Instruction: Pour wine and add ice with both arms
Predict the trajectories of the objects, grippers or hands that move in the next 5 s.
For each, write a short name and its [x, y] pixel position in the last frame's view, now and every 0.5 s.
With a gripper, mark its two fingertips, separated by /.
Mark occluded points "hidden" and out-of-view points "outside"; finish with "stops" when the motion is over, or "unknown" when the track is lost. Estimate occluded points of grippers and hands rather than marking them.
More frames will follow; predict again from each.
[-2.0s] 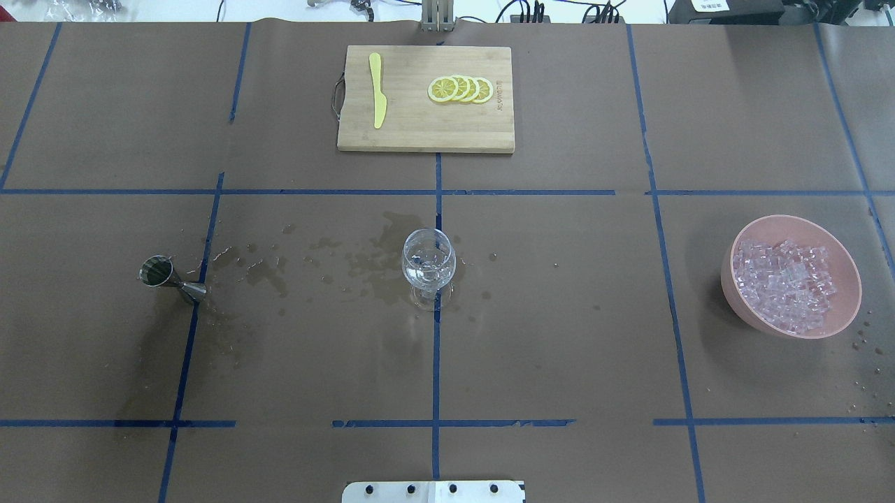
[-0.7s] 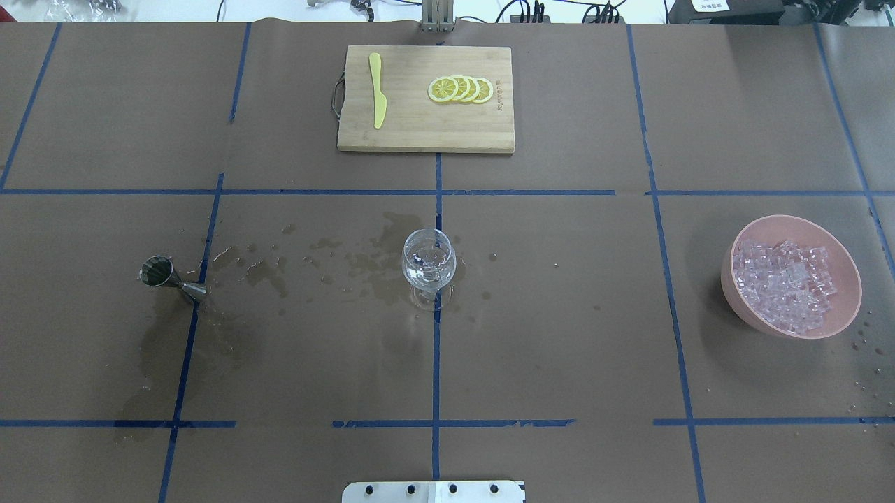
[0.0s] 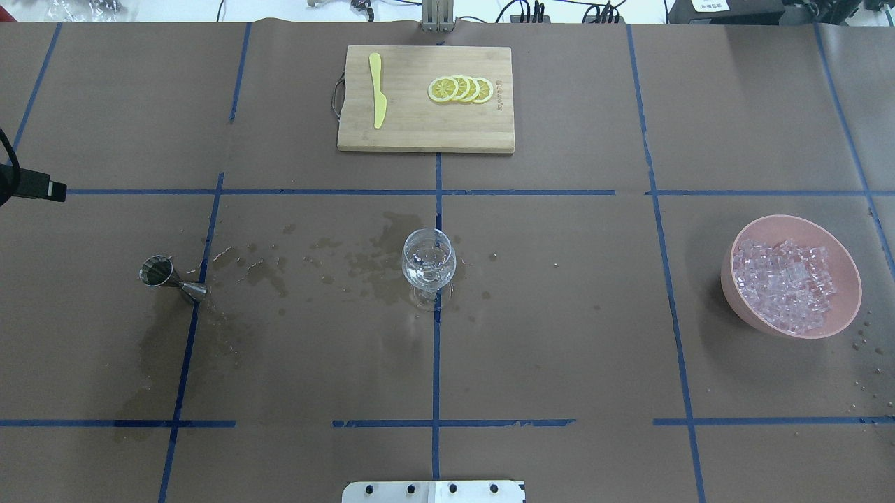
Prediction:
robot's left gripper: outside/[61, 196] [26, 246]/[90, 246] [78, 296]/[139, 290] [106, 340]/[166, 331] [111, 337]/[172, 329] [136, 318]/[194, 312] [136, 307]/[194, 300] [148, 286]/[203, 277] [149, 277]/[200, 269] [158, 273]/[196, 267] [167, 270]/[190, 267]

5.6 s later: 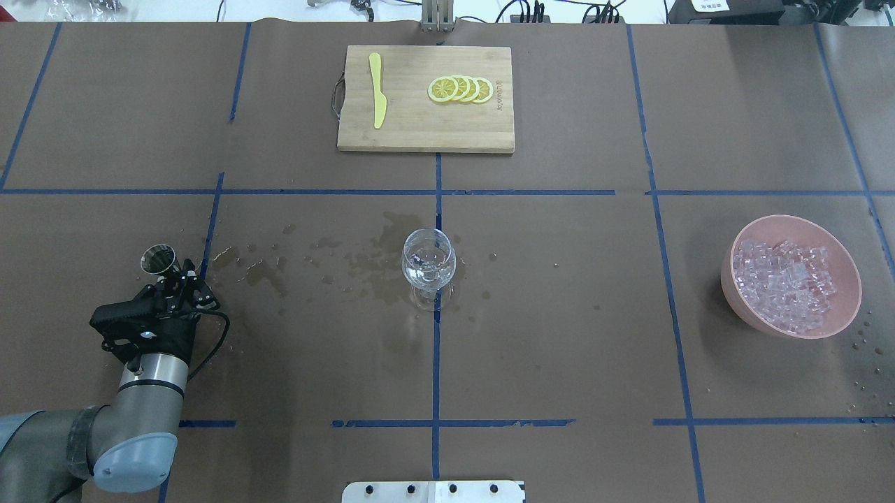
steel jigger: [175, 271] [174, 250] [184, 217] [213, 199] [268, 179] [310, 166] [341, 176] [358, 193] [372, 218] [380, 228] [388, 231]
robot's left gripper: [176, 264]/[189, 262] [179, 242]/[192, 240] [188, 209]/[202, 207] [220, 193]/[234, 192] [275, 169]/[290, 169] [313, 158]/[329, 161] [341, 169]/[356, 174] [354, 189]/[369, 196] [368, 211]/[381, 219] [372, 216]/[384, 225] [383, 215]/[393, 225]
robot's right gripper: outside outside outside outside outside outside outside [858, 166]/outside [844, 173]/outside [835, 177]/[890, 184] [830, 180]/[886, 187]

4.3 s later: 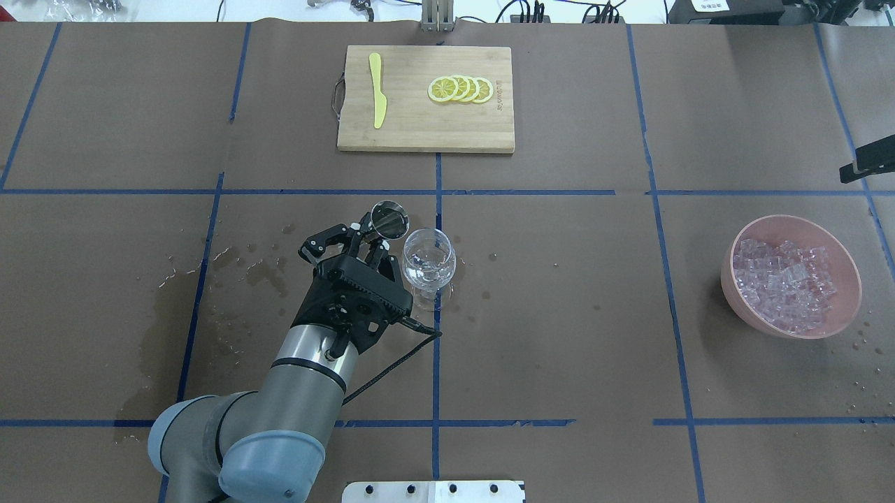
steel jigger: [376, 226] [386, 231] [391, 230] [382, 217] [373, 206] [367, 200] [364, 197] [366, 201] [370, 204] [363, 198] [352, 187]
robot's left gripper: [369, 214]/[382, 223] [382, 217]/[393, 226] [382, 209]/[391, 220] [376, 194]/[383, 205] [366, 181]/[372, 192] [361, 171]/[366, 182] [360, 169]/[364, 180] [365, 181]/[366, 191] [367, 181]/[369, 192] [358, 161]/[364, 173] [345, 155]/[356, 166]
robot's right gripper: [838, 175]/[894, 182] [831, 179]/[887, 186] [829, 181]/[884, 188] [827, 181]/[883, 188] [821, 184]/[876, 191] [815, 199]/[869, 204] [816, 210]/[870, 215] [818, 213]/[873, 218] [814, 216]/[869, 220] [800, 226]/[856, 226] [781, 246]/[834, 240]

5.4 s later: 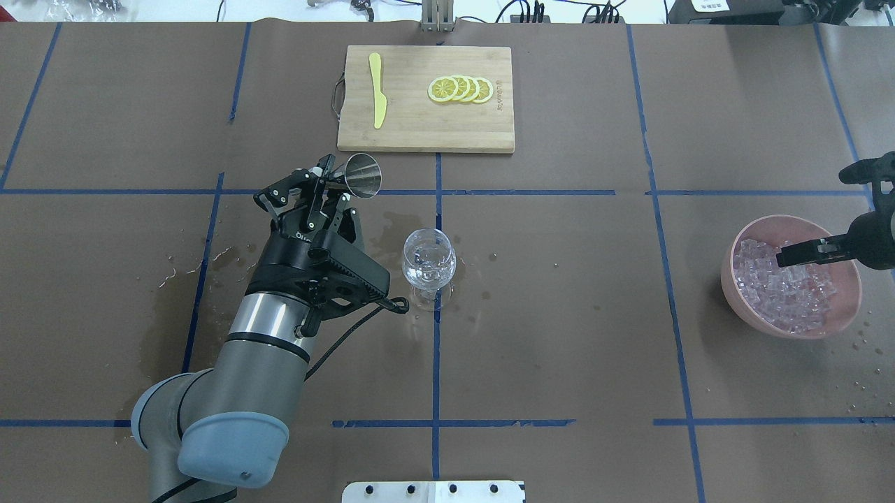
steel jigger: [343, 177] [339, 177] [337, 177] [333, 179] [329, 180] [323, 182] [299, 181] [276, 180] [185, 207] [156, 215] [143, 221]
clear ice cube: [782, 277] [782, 277] [782, 277] [784, 276] [787, 275] [791, 269] [806, 236] [821, 203] [782, 144] [684, 150] [594, 171]
robot's left gripper: [329, 155]/[341, 166] [325, 155]/[337, 166] [320, 155]/[332, 166] [313, 157]/[326, 167] [313, 158]/[326, 168] [311, 158]/[324, 168] [302, 153]/[315, 163] [242, 171]/[257, 179] [182, 196]/[197, 202] [157, 208]/[171, 212] [155, 212]/[169, 215]
robot's right gripper: [777, 258]/[827, 252] [776, 268]/[817, 262] [773, 275]/[807, 270] [776, 277]/[803, 273] [785, 277]/[797, 275] [795, 264]/[808, 262] [821, 226]/[834, 224] [812, 187]/[824, 186] [765, 142]/[779, 142] [668, 150]/[682, 152] [580, 173]/[594, 175]

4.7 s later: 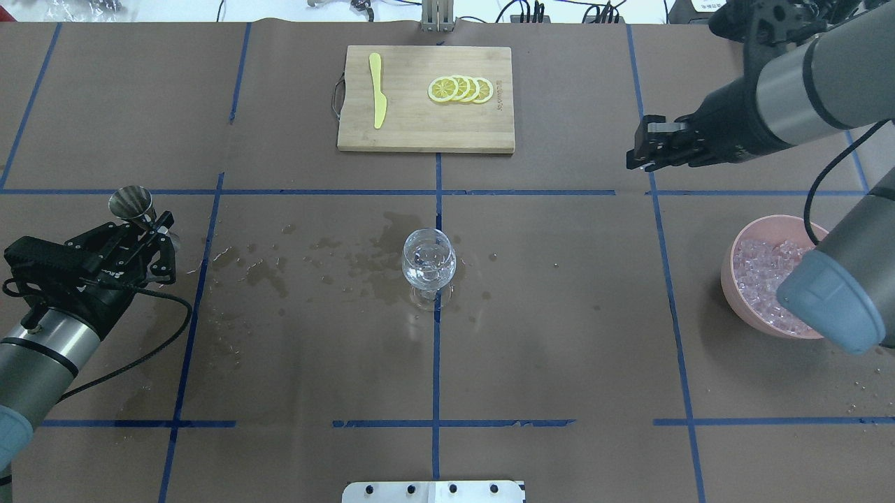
steel jigger: [145, 218] [142, 223] [132, 239] [131, 264] [141, 280] [152, 286] [154, 286] [156, 288] stops
clear ice cube: [632, 159] [565, 180] [516, 182] [487, 182] [471, 183] [464, 185] [457, 188] [451, 193] [441, 205] [430, 215] [425, 218]
robot's left gripper: [156, 209]/[170, 213] [155, 215]/[169, 217] [141, 230]/[154, 230] [142, 257]/[155, 257] [152, 270]/[165, 270] [163, 273]/[175, 273] [163, 273]/[175, 274] [161, 274]/[175, 275] [152, 276]/[182, 277] [140, 280]/[193, 283] [132, 290]/[186, 295]
robot's right gripper: [624, 160]/[638, 162] [556, 182]/[571, 184] [506, 182]/[521, 184] [483, 182]/[498, 184] [468, 183]/[483, 186] [463, 187]/[479, 189] [456, 191]/[471, 193] [451, 197]/[467, 199] [442, 210]/[458, 212] [436, 217]/[452, 218] [433, 219]/[448, 220]

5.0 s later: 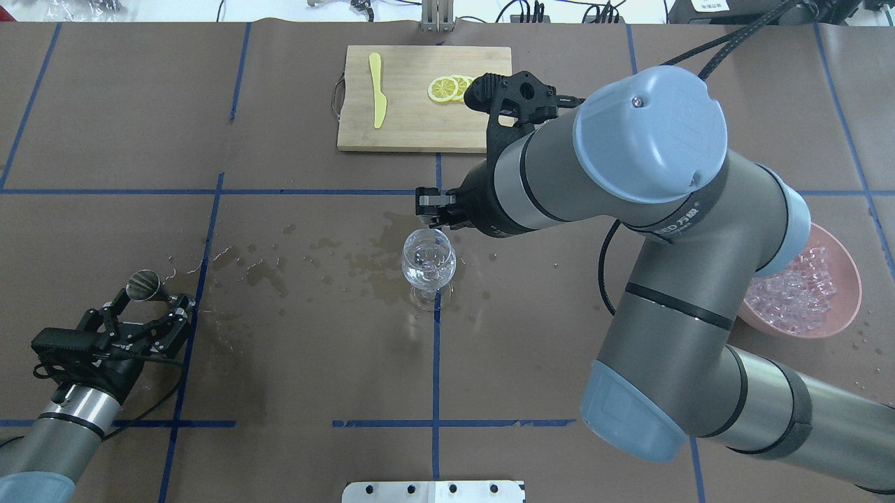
clear ice cube: [425, 218] [422, 221] [421, 226] [417, 229] [408, 231] [406, 233] hidden [428, 260] stops
robot's left gripper: [132, 290]/[186, 295] [128, 305]/[180, 313] [100, 322]/[154, 333] [102, 339]/[157, 352] [95, 350]/[153, 364] [95, 355]/[155, 371] [94, 354]/[155, 370] [92, 351]/[153, 367] [59, 310]/[121, 335] [9, 240]/[70, 274] outside
robot's right gripper: [433, 219]/[448, 220] [429, 223]/[445, 224] [428, 230]/[444, 231] [424, 232]/[439, 233] [417, 230]/[432, 231] [412, 242]/[427, 242] [408, 243]/[428, 244] [389, 228]/[452, 230] [431, 201]/[500, 206] [538, 156]/[606, 159] [657, 139]/[721, 128]

